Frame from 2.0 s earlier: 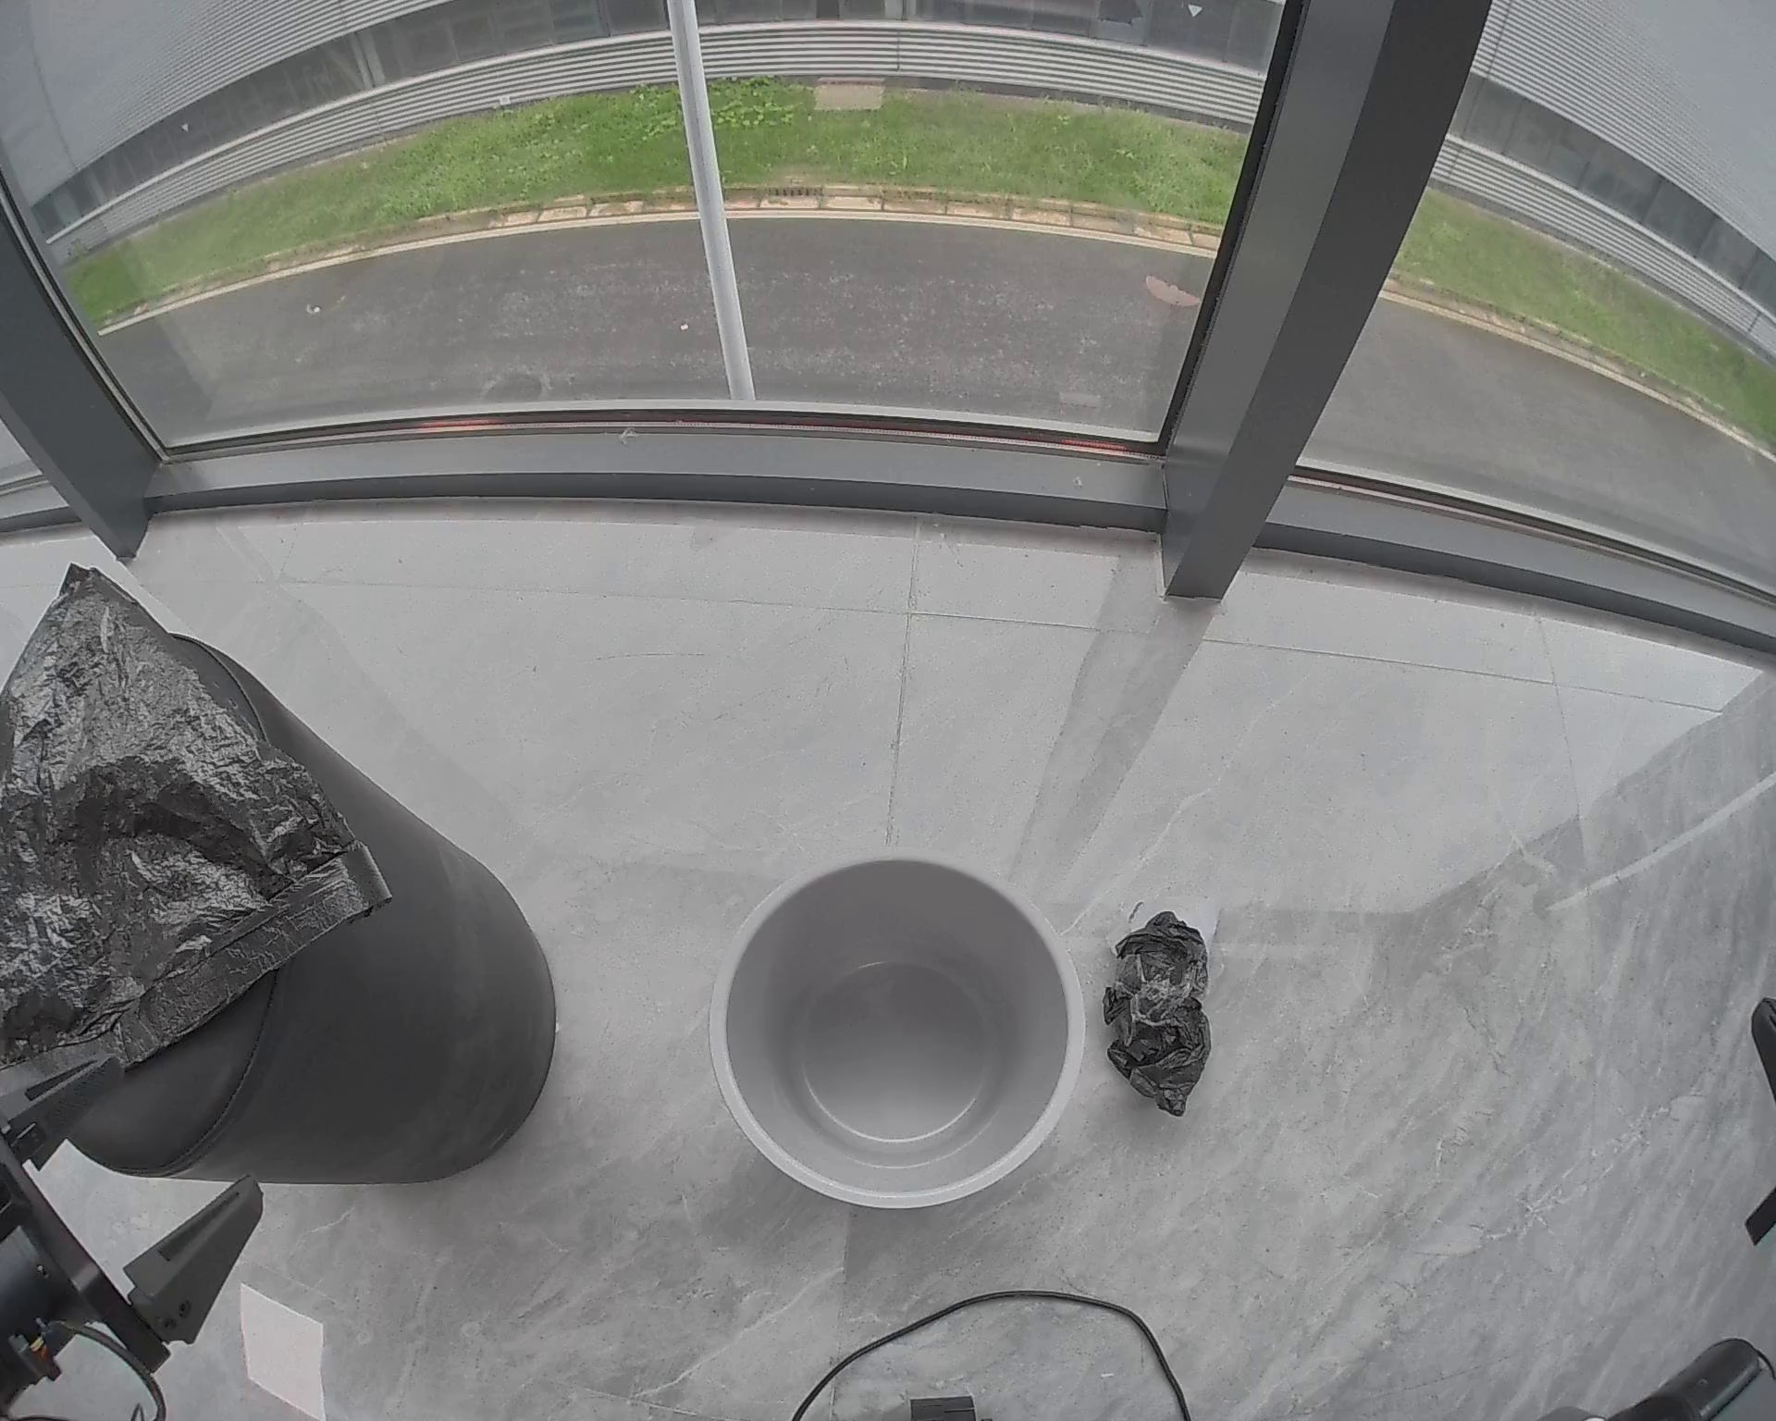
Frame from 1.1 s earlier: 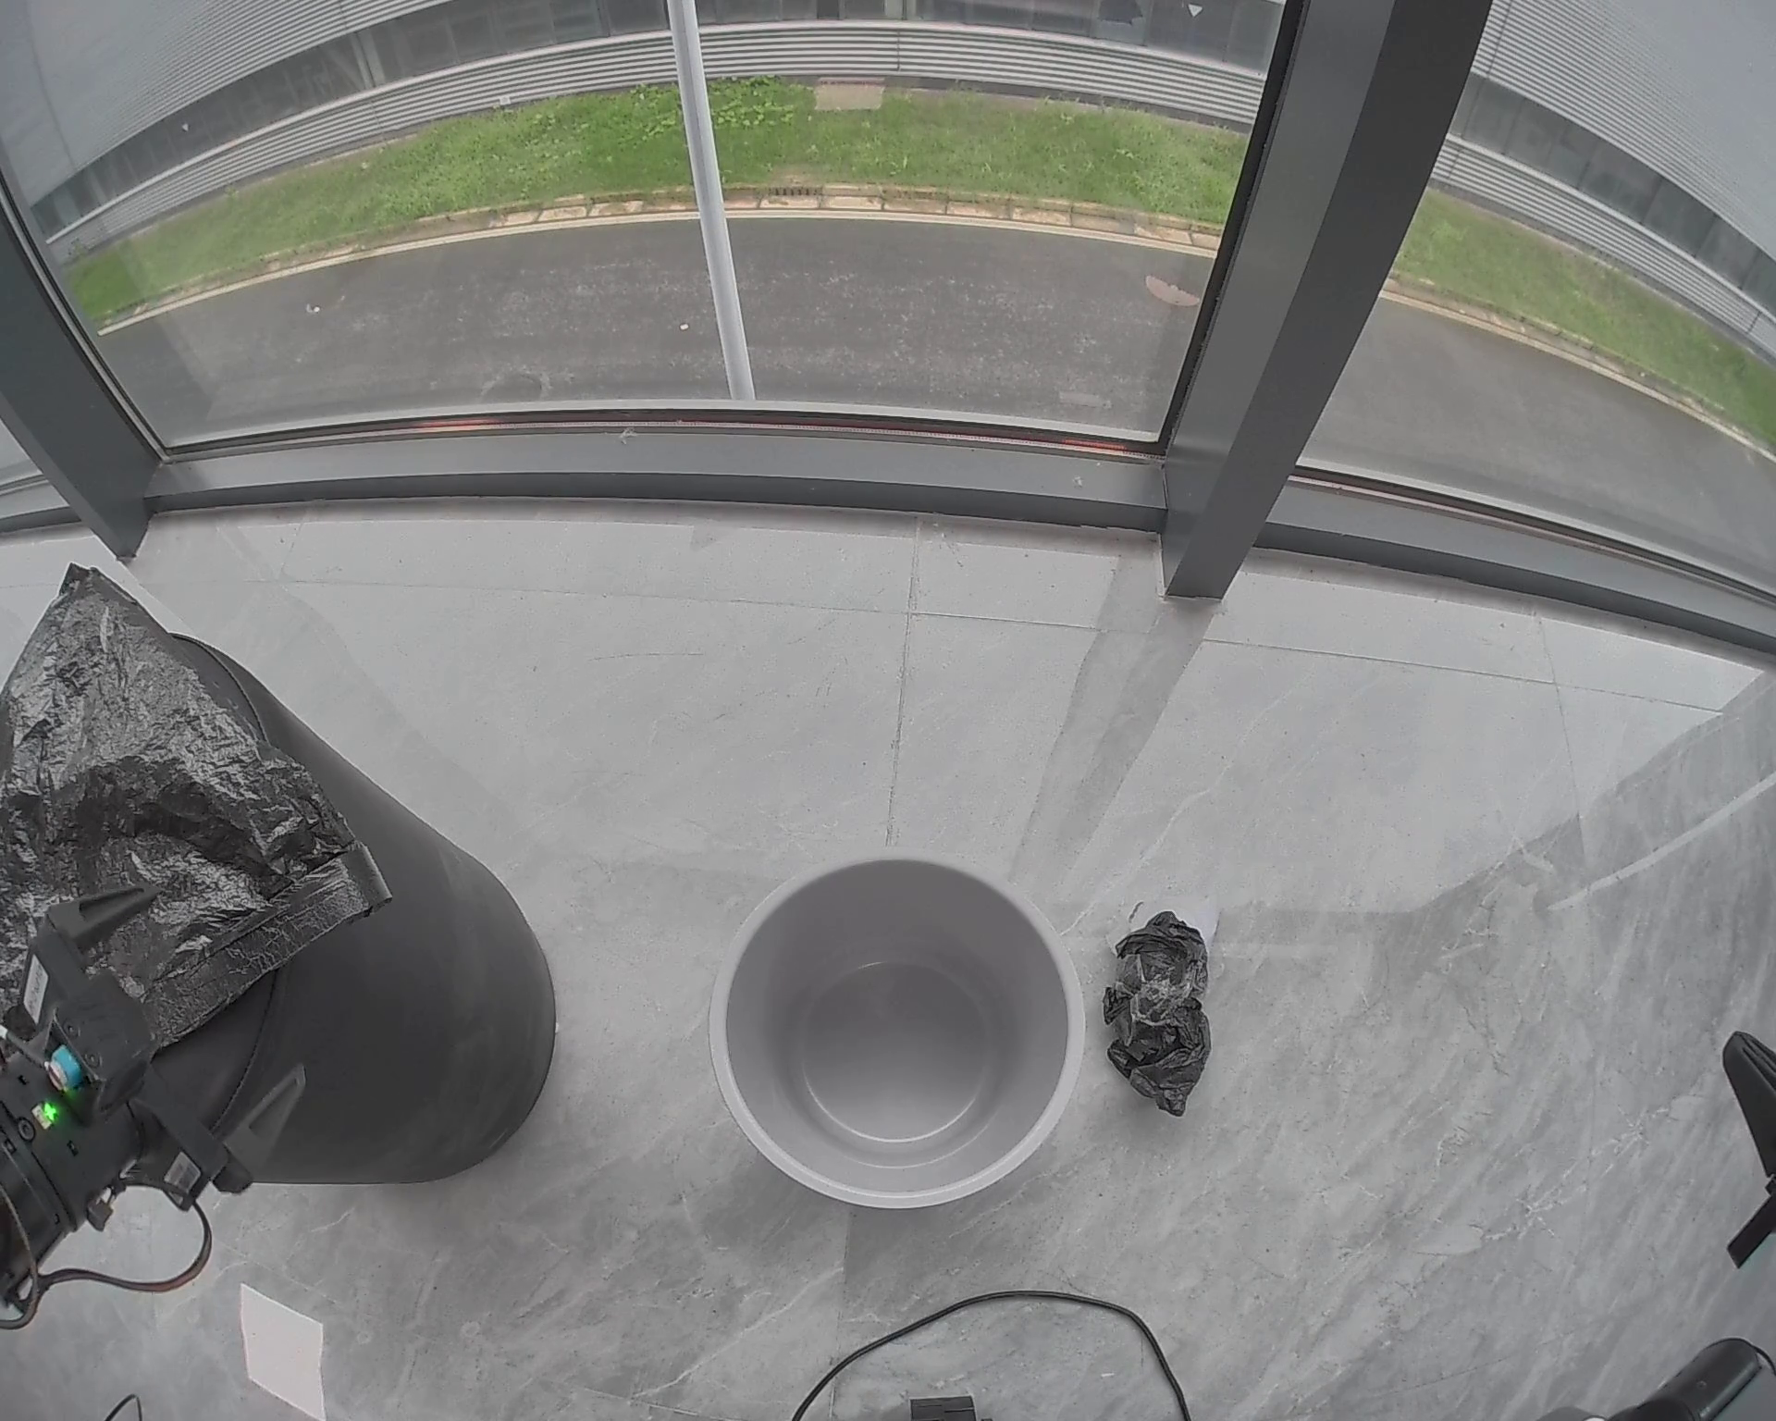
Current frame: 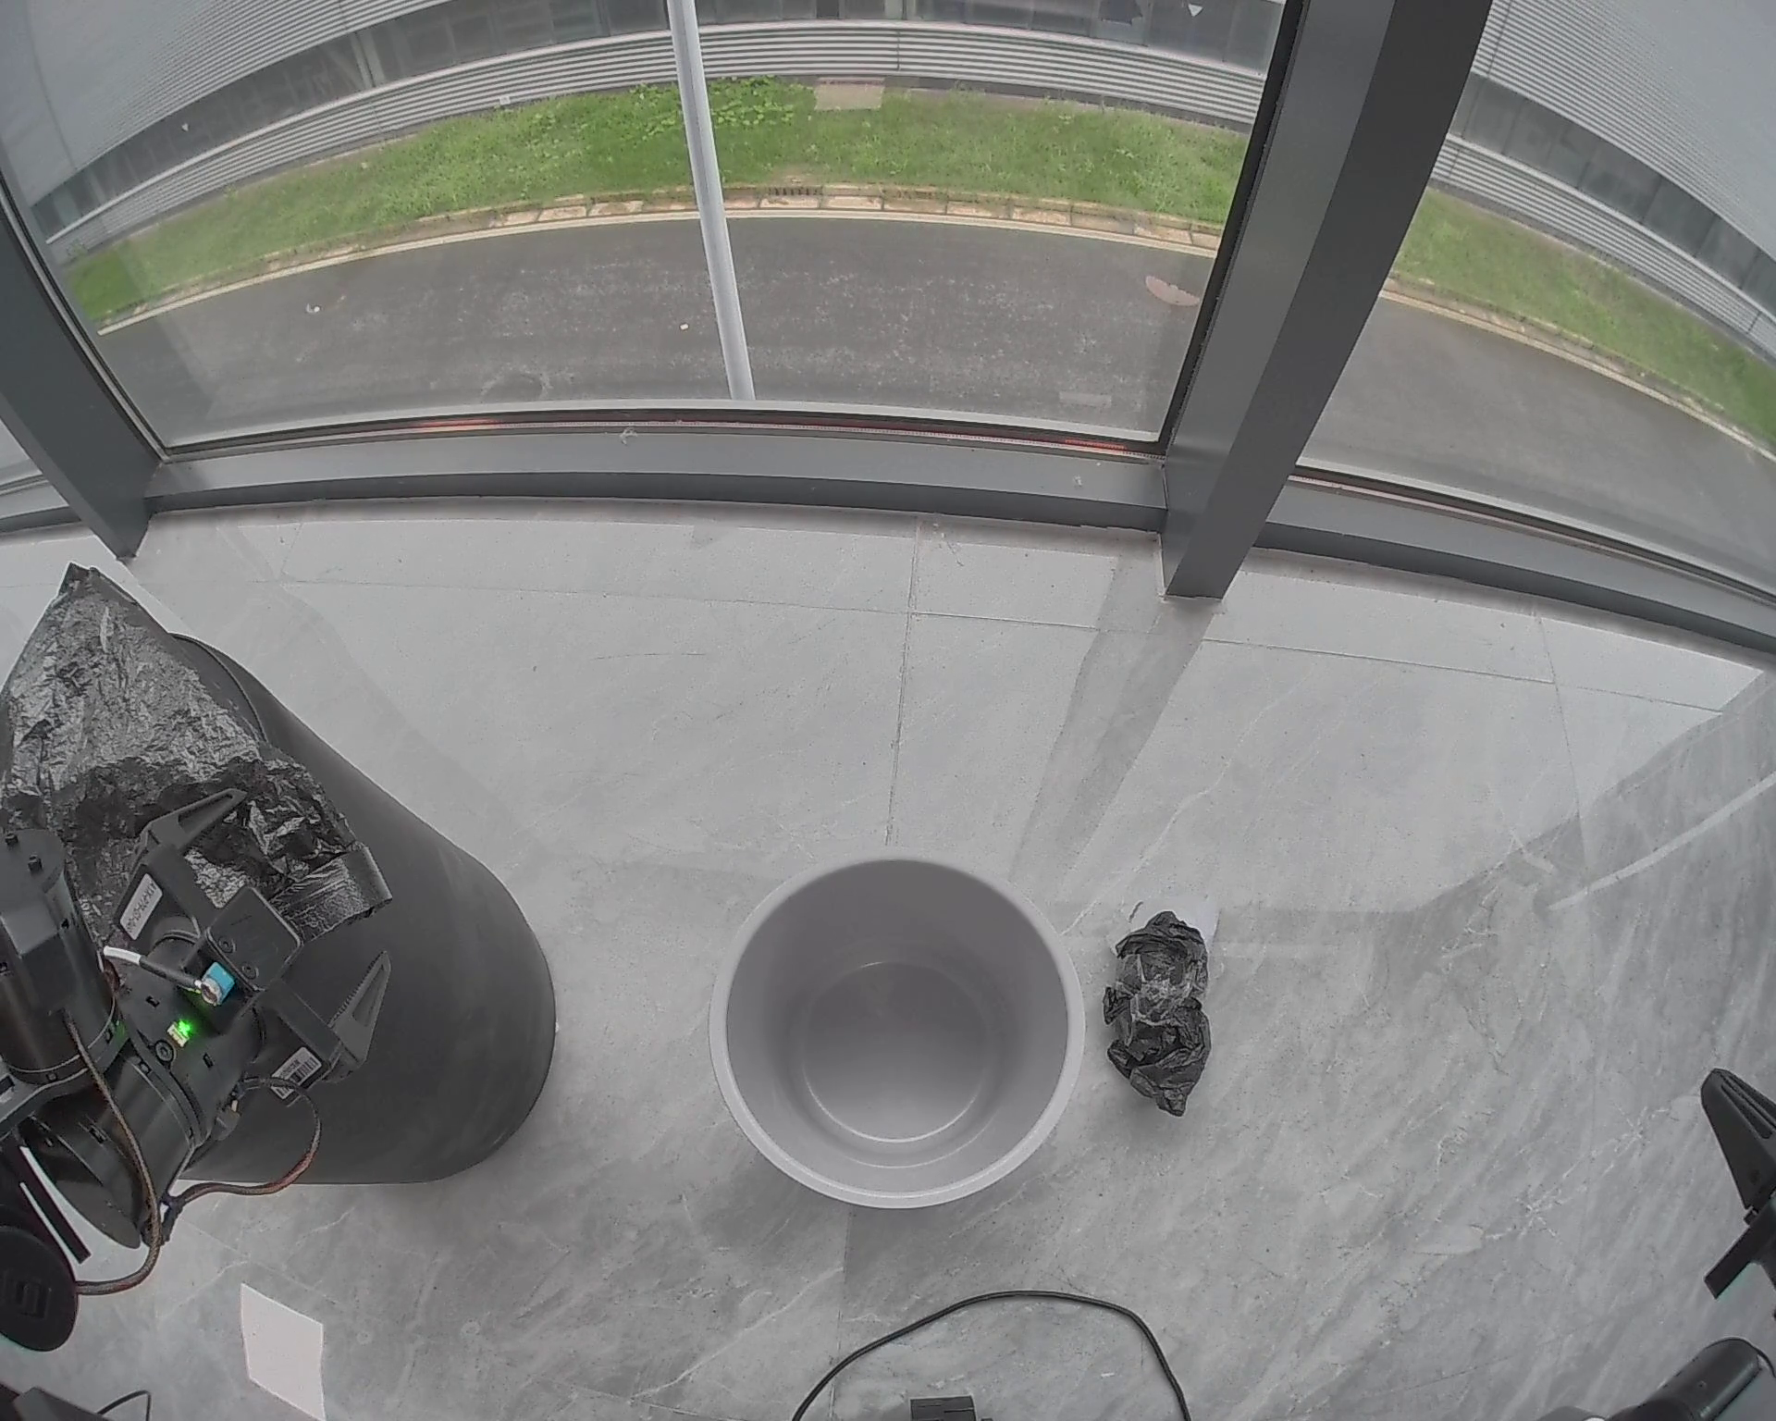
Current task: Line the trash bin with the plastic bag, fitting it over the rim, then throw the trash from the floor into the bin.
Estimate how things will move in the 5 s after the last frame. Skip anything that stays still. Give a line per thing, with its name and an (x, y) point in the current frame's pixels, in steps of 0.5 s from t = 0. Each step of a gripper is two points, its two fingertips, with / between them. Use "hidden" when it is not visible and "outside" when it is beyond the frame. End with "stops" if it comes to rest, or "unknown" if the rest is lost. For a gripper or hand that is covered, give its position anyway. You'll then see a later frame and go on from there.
black plastic bag: (150, 827) (150, 827) (144, 813) (138, 805) (134, 783) (192, 715) (249, 646) (361, 507) (422, 458) (411, 444) (472, 450)
robot's left gripper: (257, 818)/(389, 970) (237, 781)/(374, 923) (237, 734)/(372, 869) (225, 723)/(332, 825) (276, 754)/(281, 759) (298, 535)/(305, 534) (383, 338)/(387, 331) (340, 16)/(340, 2) outside (415, 34)/(414, 18) (462, 73)/(461, 57)
robot's right gripper: (1715, 1081)/(1718, 1078) (1713, 1087)/(1717, 1084) (1710, 1093)/(1713, 1090) (1708, 1098)/(1712, 1094) (1713, 1093)/(1716, 1089) outside (1637, 704)/(1639, 706) (1132, 844)/(1139, 843) (924, 914)/(1111, 859) (654, 1011)/(873, 932) (577, 974)/(801, 892)

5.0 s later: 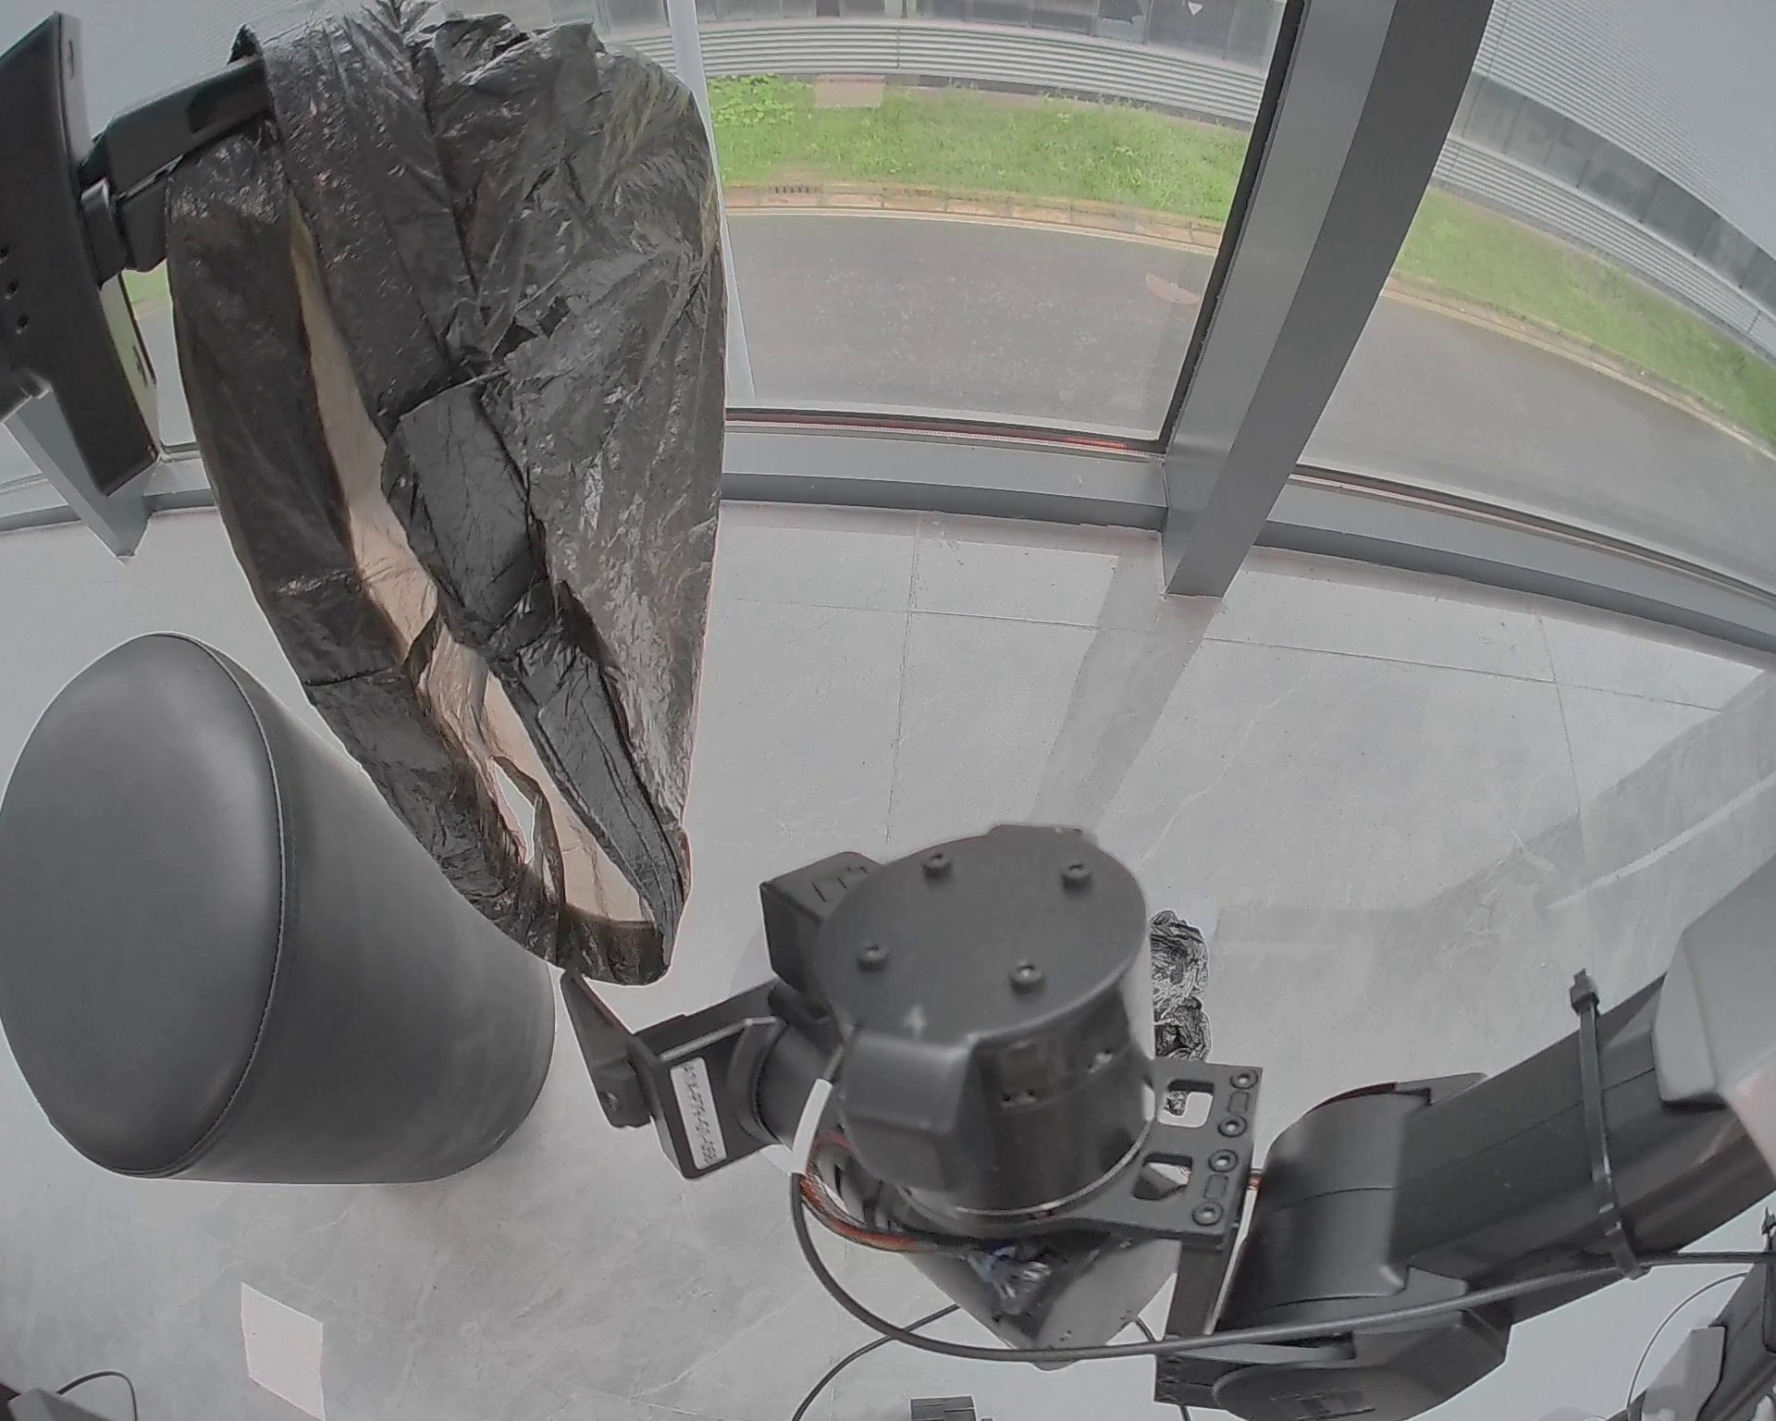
black plastic bag: (472, 450) (474, 454) (466, 444) (499, 516) (616, 761) (801, 1022) (871, 1087) (911, 1103) (937, 1117) (901, 1112) (866, 1074)
robot's left gripper: (462, 73)/(461, 57) (459, 83)/(457, 67) (458, 93)/(456, 76) (468, 206)/(466, 190) (516, 541)/(512, 527) (593, 1012)/(592, 1005) (652, 1242)/(652, 1239) (728, 1257)/(730, 1254) (805, 1220)/(808, 1217) (814, 1178)/(817, 1175) (744, 1120)/(746, 1117)
robot's right gripper: (577, 974)/(801, 892) (550, 870)/(761, 796) (656, 827)/(689, 815) (749, 821)/(757, 818) (882, 951)/(891, 950) (1041, 976)/(1050, 978) (1101, 1063)/(1109, 1064) (1168, 1089)/(1176, 1090) (1069, 1010)/(1077, 1011) (1011, 1007)/(1019, 1009) (966, 991)/(973, 993)

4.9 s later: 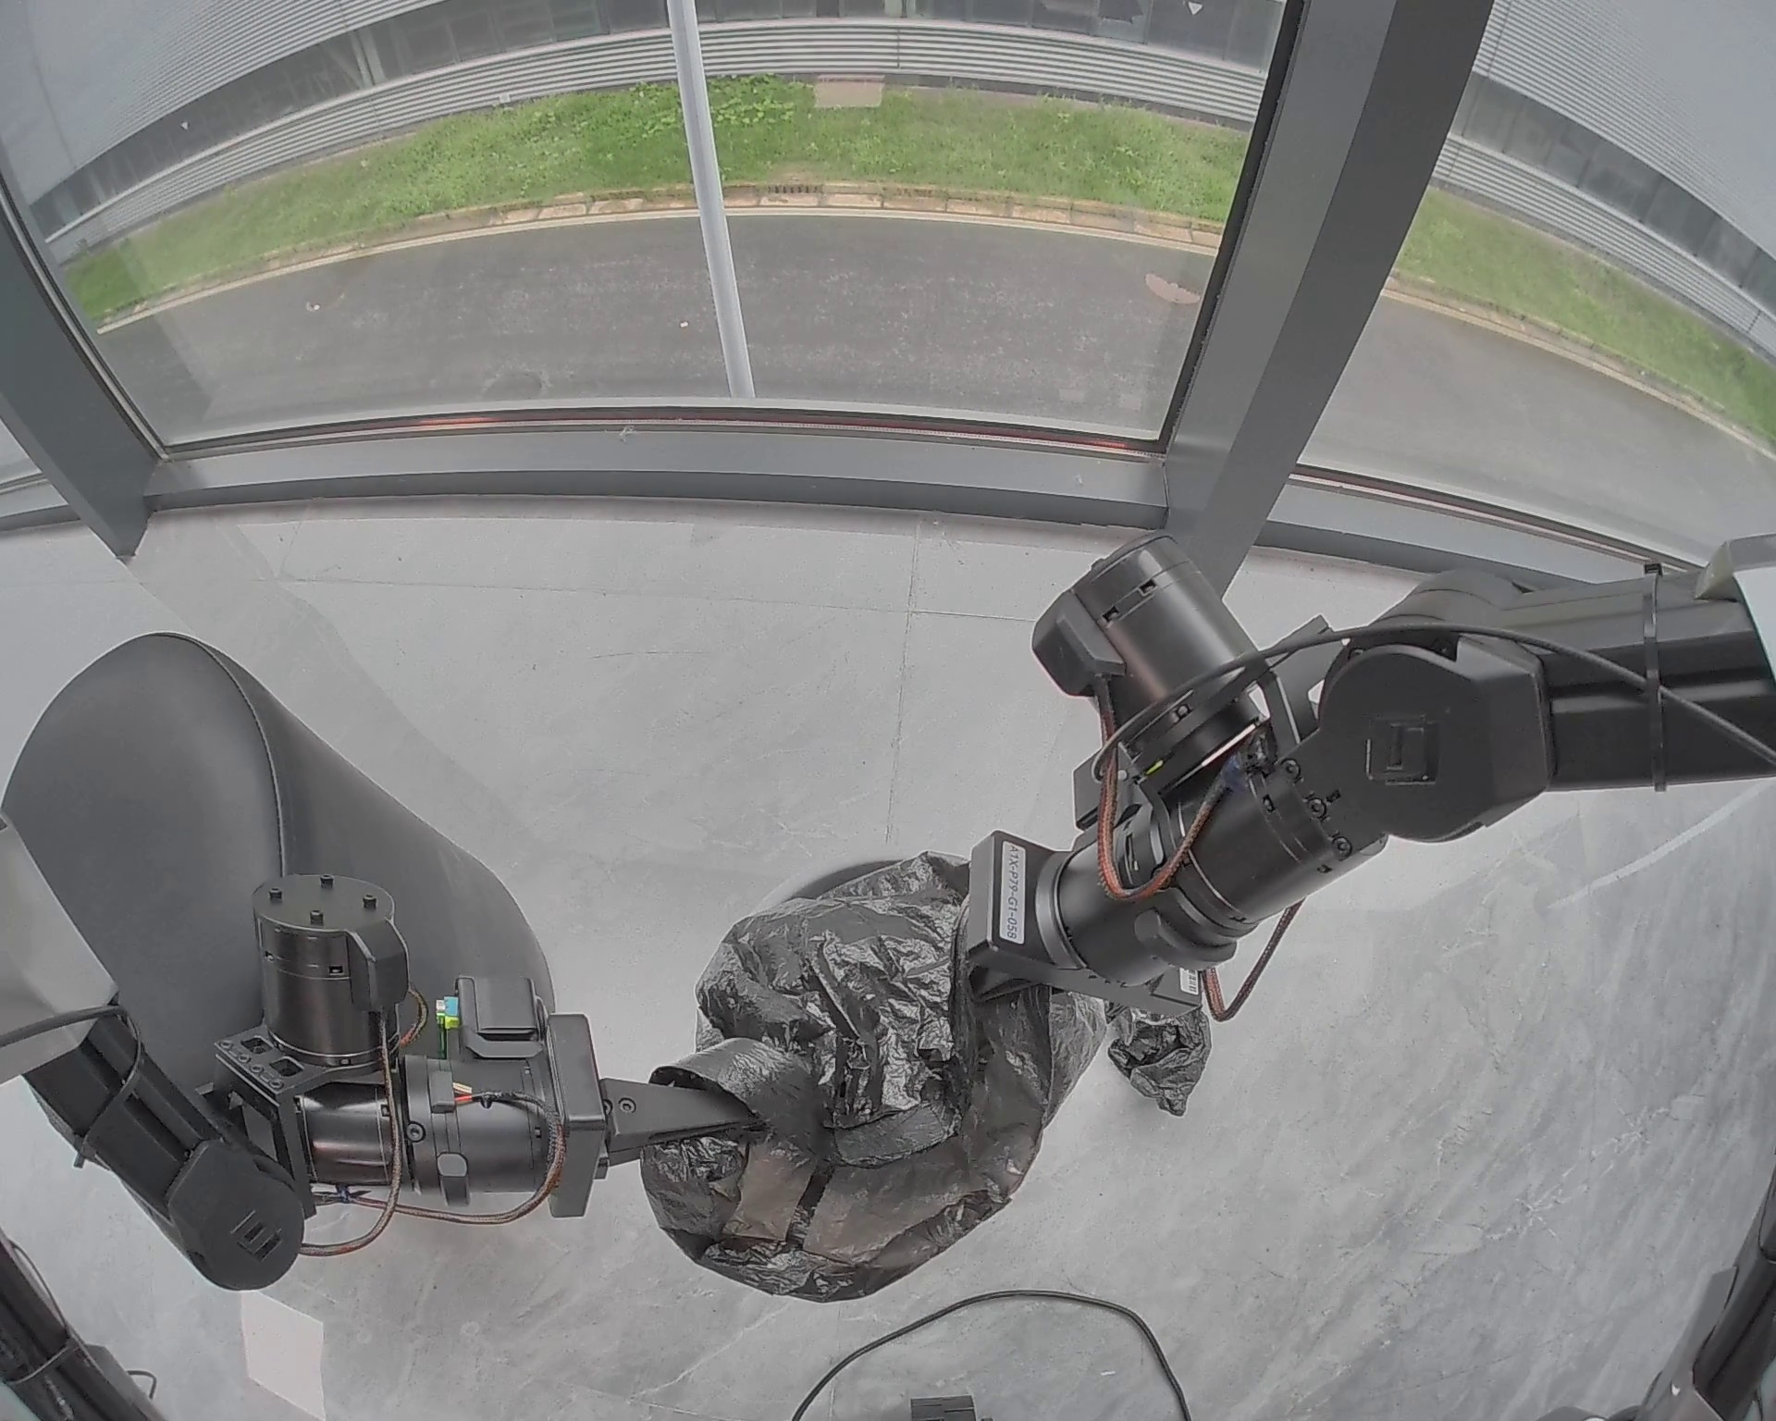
robot's left gripper: (754, 1129)/(756, 1125) (708, 1062)/(709, 1059) (711, 1060)/(713, 1056) (720, 1079)/(721, 1076) (731, 1065)/(733, 1061) (731, 1060)/(733, 1057) (718, 1098)/(753, 1021) (716, 1107)/(751, 1036) (700, 1131)/(747, 1086) stops
robot's right gripper: (975, 991)/(982, 993) (939, 1006)/(945, 1007) (997, 1069)/(1004, 1070) (1051, 1109)/(1057, 1110) (1076, 1094)/(1082, 1094) (1074, 1095)/(1080, 1096) (1020, 1076)/(1158, 1100) (993, 1012)/(1143, 1021) (889, 1053)/(1042, 1028) (850, 1112)/(1005, 1076) (825, 1102)/(973, 1055)

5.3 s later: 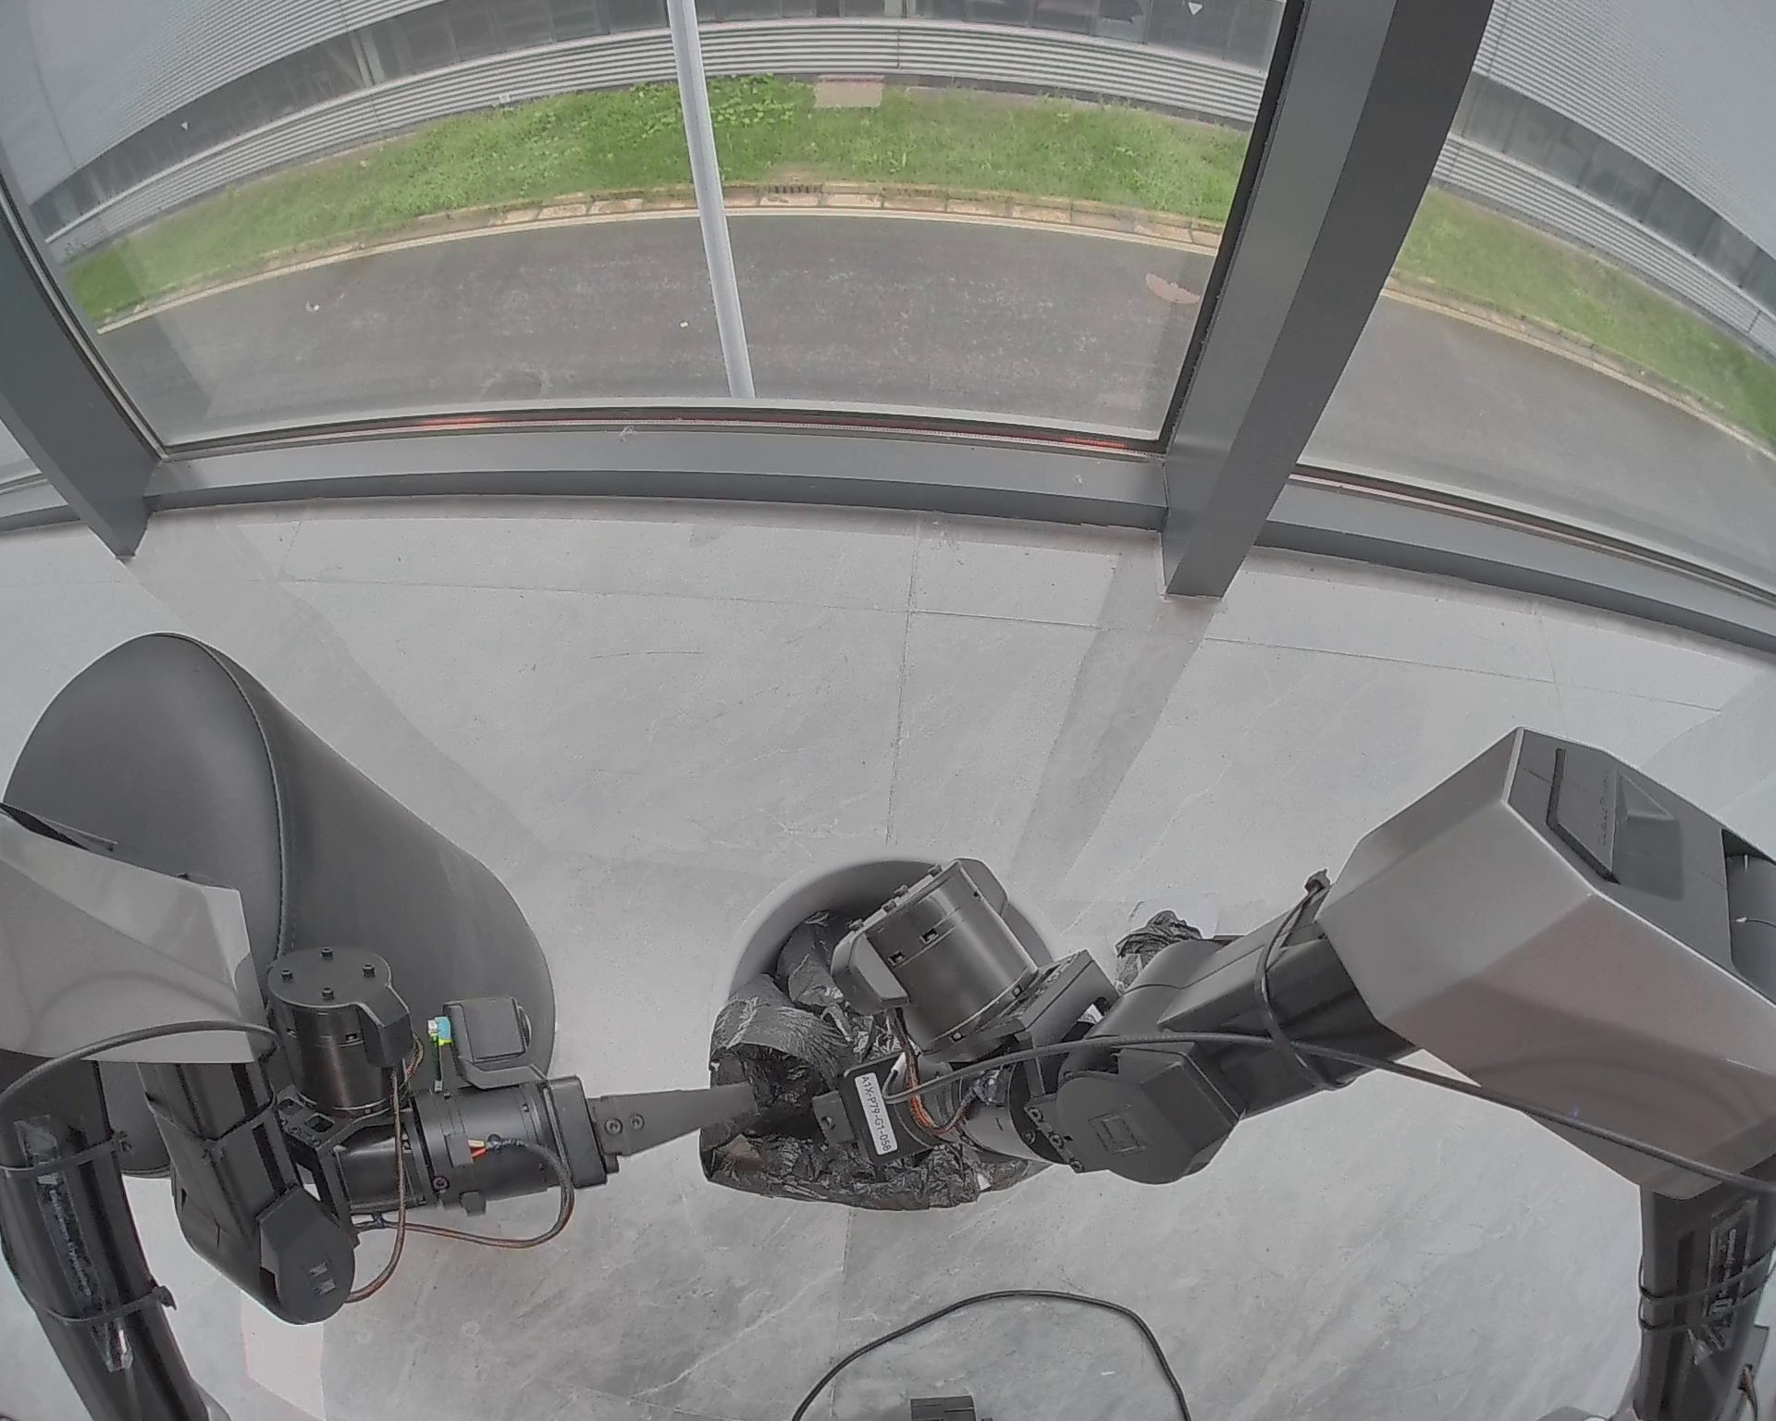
robot's left gripper: (685, 1119)/(746, 1115) (589, 1081)/(698, 1187) (591, 962)/(718, 1070) (604, 932)/(741, 1044) (615, 1005)/(748, 1129) (657, 1003)/(783, 1117) (666, 966)/(793, 1071) (720, 989)/(727, 994) (721, 951)/(728, 954) (708, 933)/(715, 935) (705, 929)/(712, 931)
robot's right gripper: (827, 1100)/(974, 1052) (831, 1126)/(986, 1082) (867, 1124)/(1030, 1087) (917, 1115)/(1078, 1082) (937, 1112)/(1098, 1079) (943, 1106)/(1101, 1076) (939, 1099)/(1097, 1071) (923, 1106)/(1077, 1072) (909, 1066)/(1041, 986) (899, 1070)/(1011, 975) (885, 1092)/(988, 985)

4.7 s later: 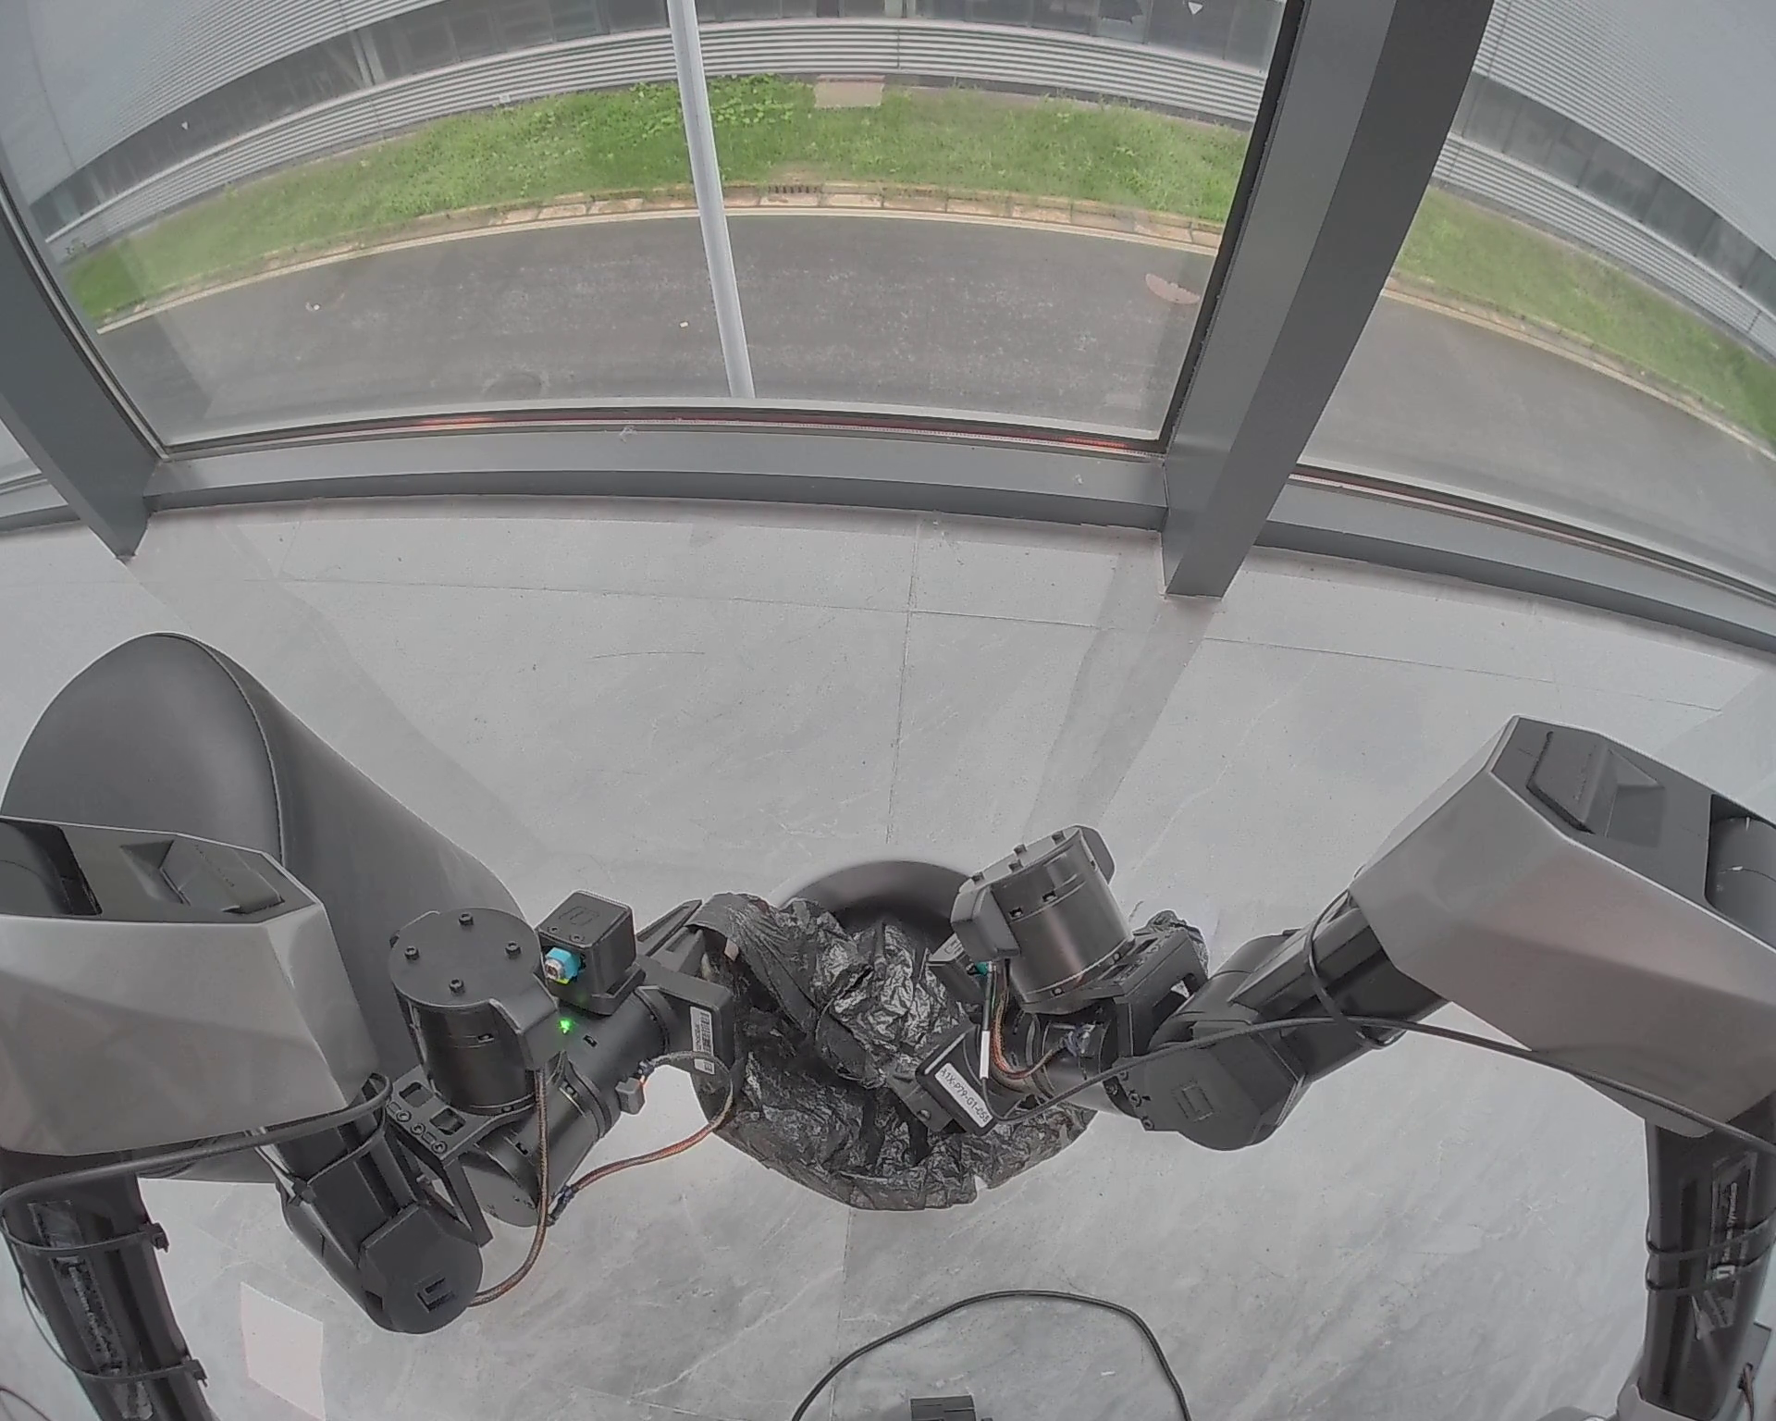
black plastic bag: (891, 1052) (891, 1052) (891, 1052) (891, 1052) (892, 1047) (895, 1037) (889, 1016) (883, 997) (890, 1004) (895, 1002) (879, 1010)
robot's left gripper: (706, 928)/(713, 931) (705, 929)/(712, 931) (704, 931)/(711, 933) (703, 930)/(710, 933) (701, 929)/(708, 932) (694, 930)/(701, 932) (679, 908)/(686, 910) (690, 870)/(697, 872) (688, 894)/(693, 897) stops
robot's right gripper: (902, 1074)/(1007, 972) (886, 1120)/(987, 1009) (884, 1121)/(983, 1014) (927, 1083)/(941, 1068) (949, 1041)/(954, 1036) (990, 945)/(995, 941) (1030, 878)/(1035, 875) (1013, 847)/(1019, 844) (1032, 843)/(1038, 840) (1032, 838)/(1037, 836) (998, 849)/(1066, 817)

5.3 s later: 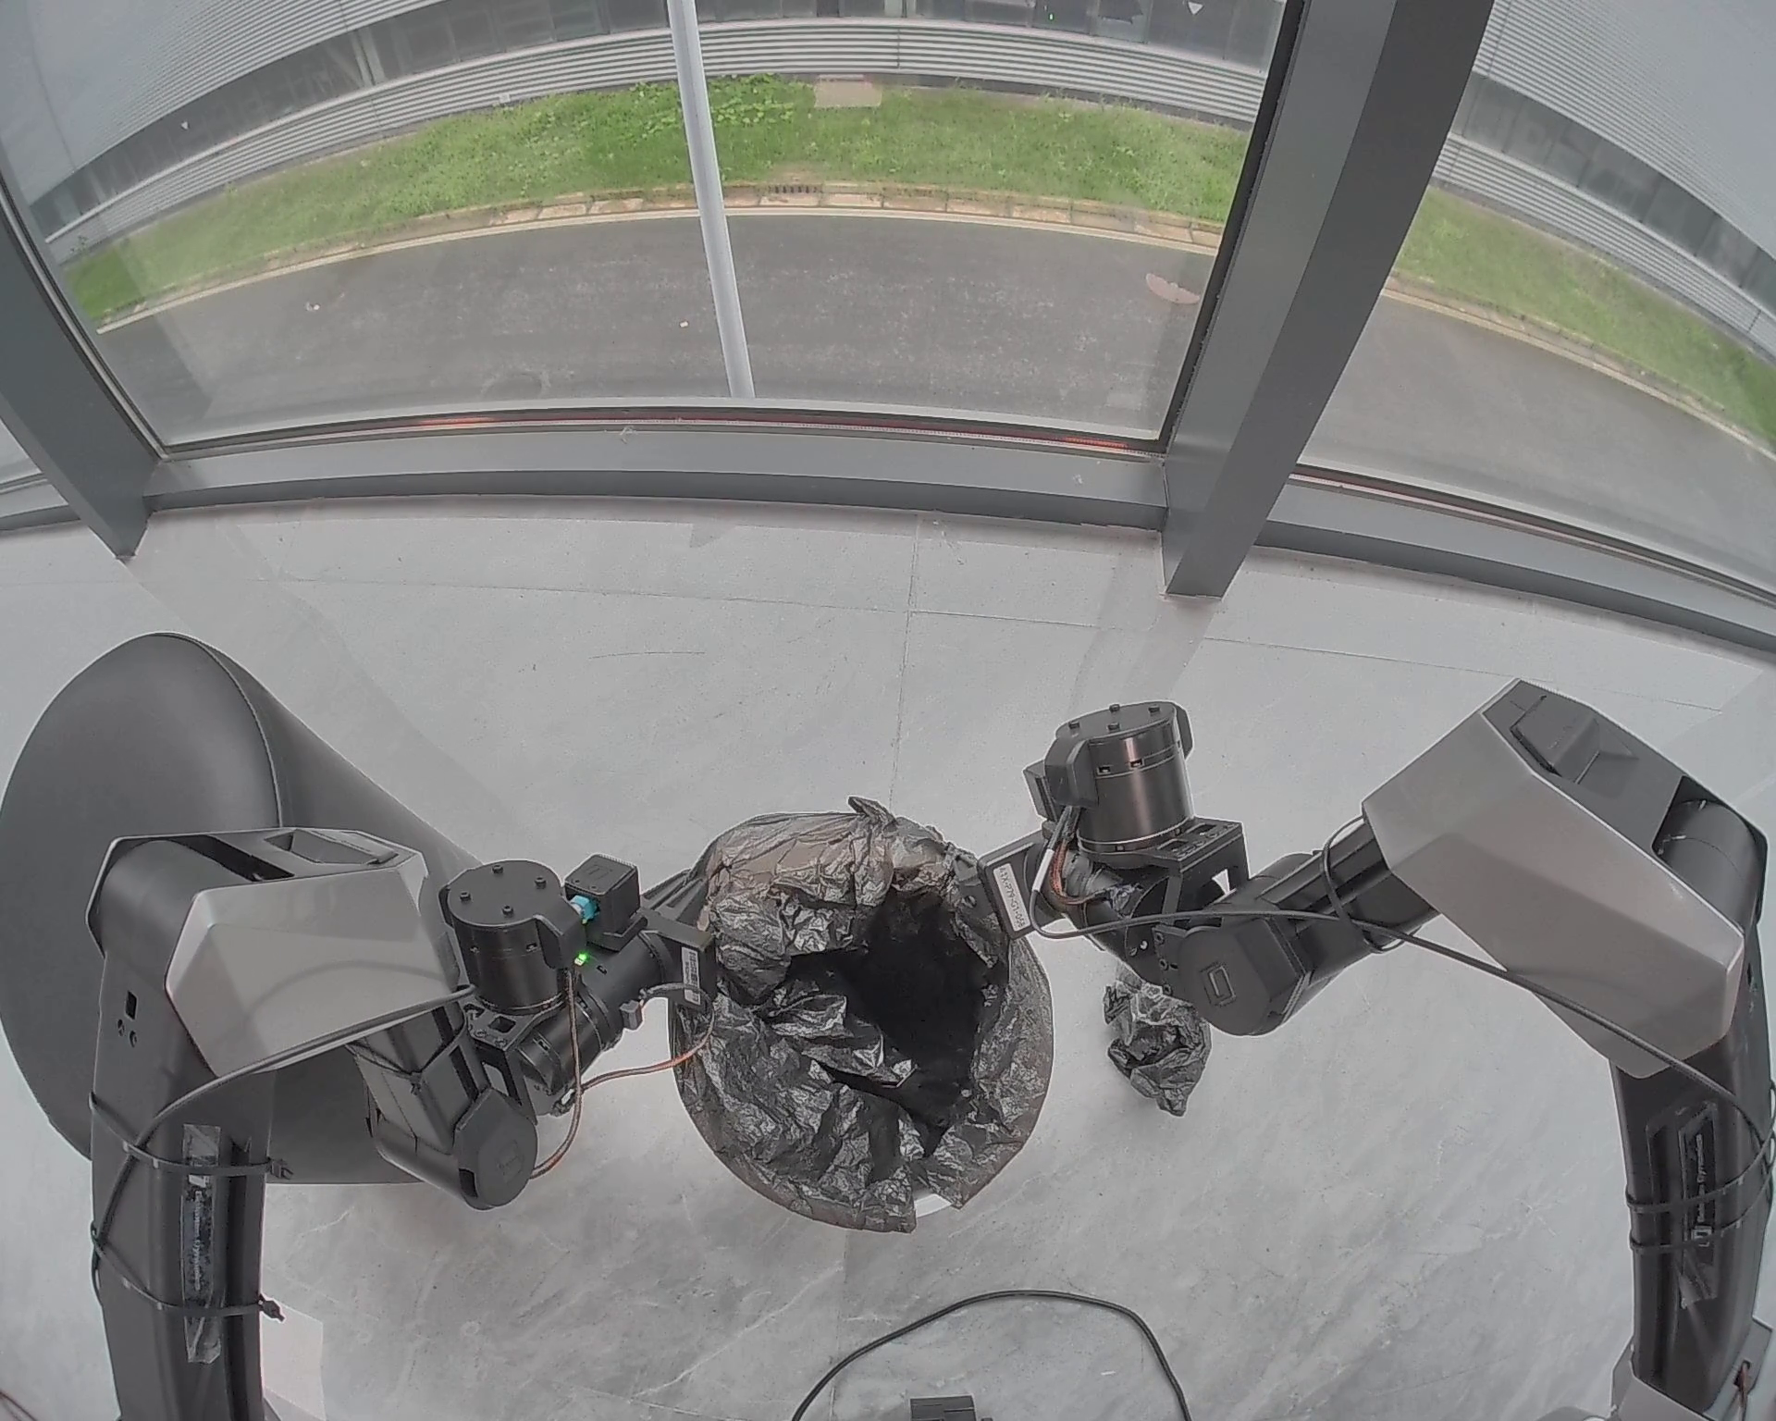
robot's left gripper: (701, 895)/(706, 897) (708, 909)/(714, 911) (713, 930)/(719, 932) (653, 895)/(779, 932) (614, 887)/(749, 902) (583, 860)/(721, 862) (575, 858)/(713, 860) (576, 872)/(710, 874) stops
robot's right gripper: (967, 857)/(1092, 801) (967, 853)/(1092, 797) (963, 852)/(1091, 798) (964, 840)/(1093, 789) (982, 876)/(1124, 850) (1119, 893)/(1249, 889) (1127, 866)/(1245, 862) (1126, 904)/(1237, 895) (1129, 1010)/(1236, 992) (1158, 1135)/(1261, 1107) (1169, 1175)/(1274, 1147)

